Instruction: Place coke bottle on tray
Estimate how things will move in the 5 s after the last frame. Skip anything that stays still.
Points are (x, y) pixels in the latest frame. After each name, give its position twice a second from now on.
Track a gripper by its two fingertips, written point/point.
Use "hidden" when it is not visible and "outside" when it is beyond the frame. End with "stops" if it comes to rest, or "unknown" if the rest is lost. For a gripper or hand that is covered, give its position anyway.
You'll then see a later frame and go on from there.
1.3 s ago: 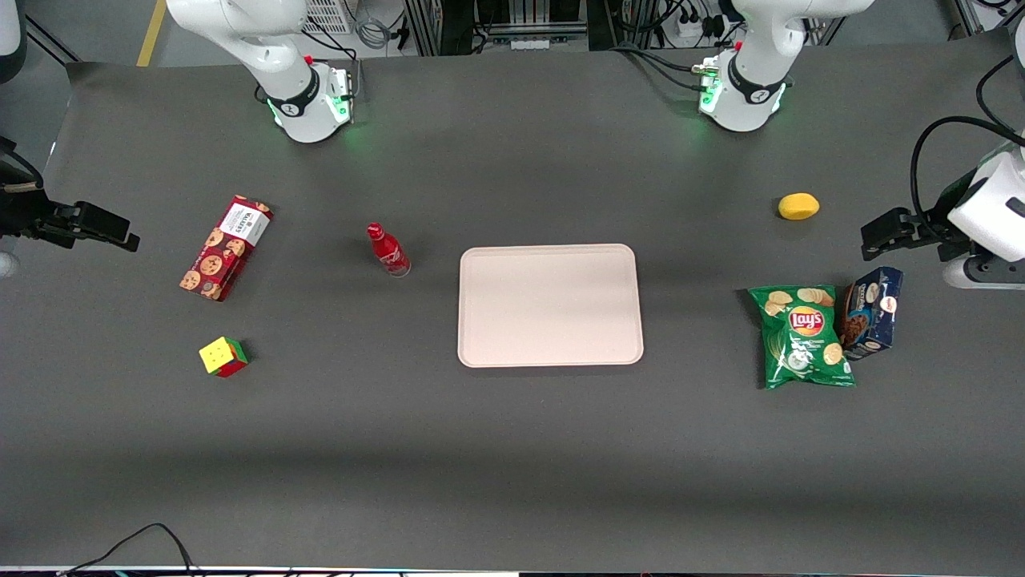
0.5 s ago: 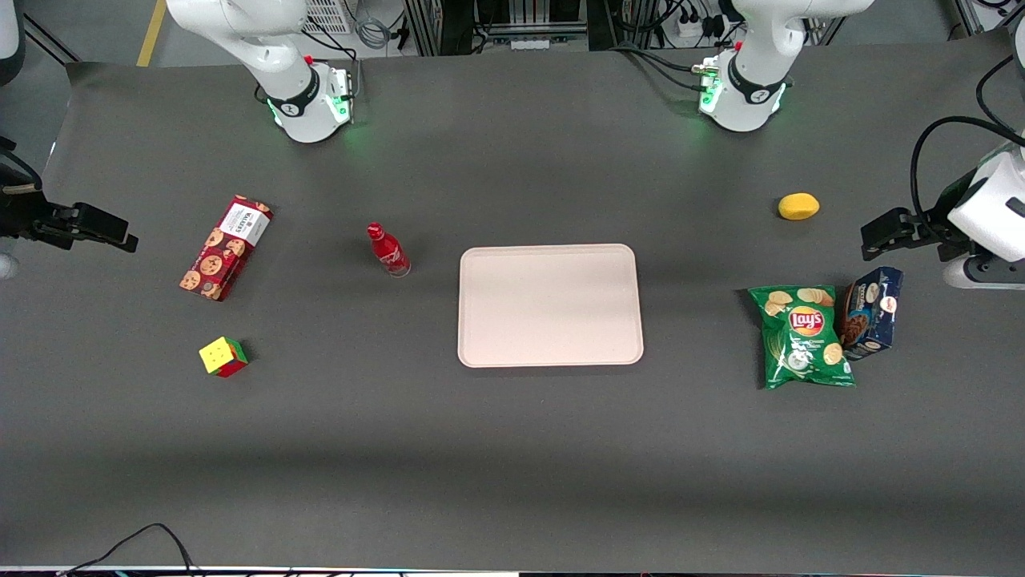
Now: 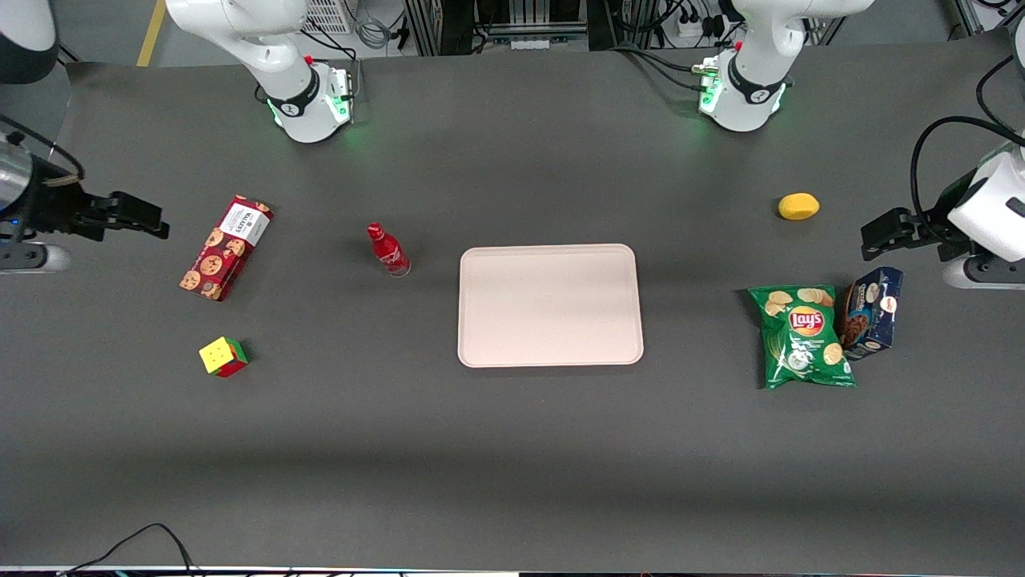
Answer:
red coke bottle: (388, 250) (388, 250) (388, 250) (388, 250) (388, 250) (388, 250) (388, 250) (388, 250) (388, 250) (388, 250) (373, 234)
gripper: (108, 235)/(167, 233) (190, 223)/(251, 209) (264, 205)/(323, 181) (306, 242)/(359, 221) (331, 243)/(378, 228) (355, 238)/(400, 225) (357, 243)/(401, 230) (357, 242)/(400, 230) (360, 242)/(396, 232) (372, 241)/(387, 237) (366, 238)/(381, 234)

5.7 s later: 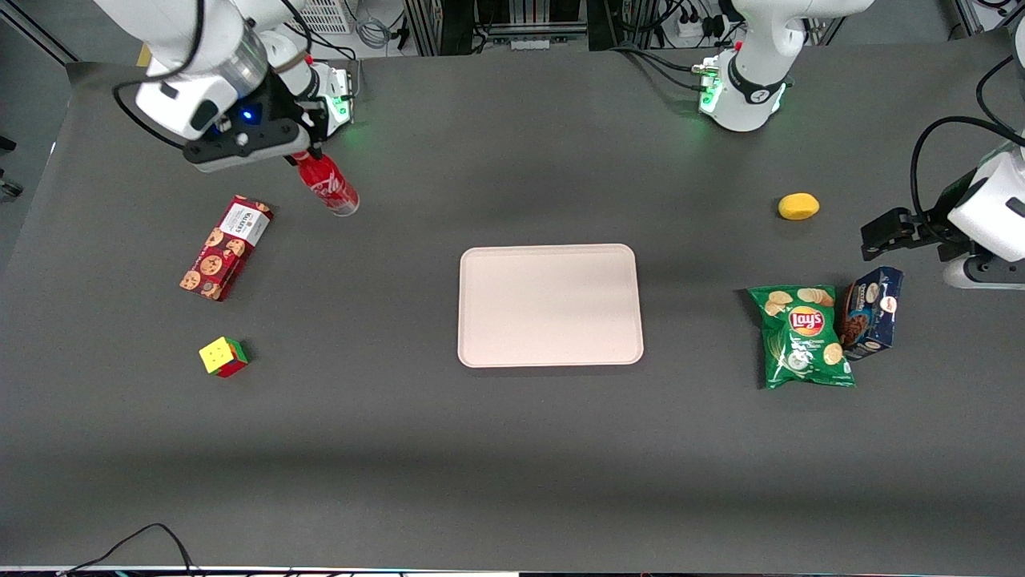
red coke bottle: (325, 181) (374, 180) (452, 219) (479, 275) (484, 292) stops
gripper: (298, 161)/(319, 156) (332, 156)/(353, 152) (446, 184)/(465, 182) (465, 261)/(482, 259) (471, 279)/(487, 278) (473, 285)/(489, 283) (461, 288)/(493, 286) (453, 287)/(500, 285) (442, 273)/(493, 266) (297, 210)/(359, 203) (146, 239)/(205, 245)

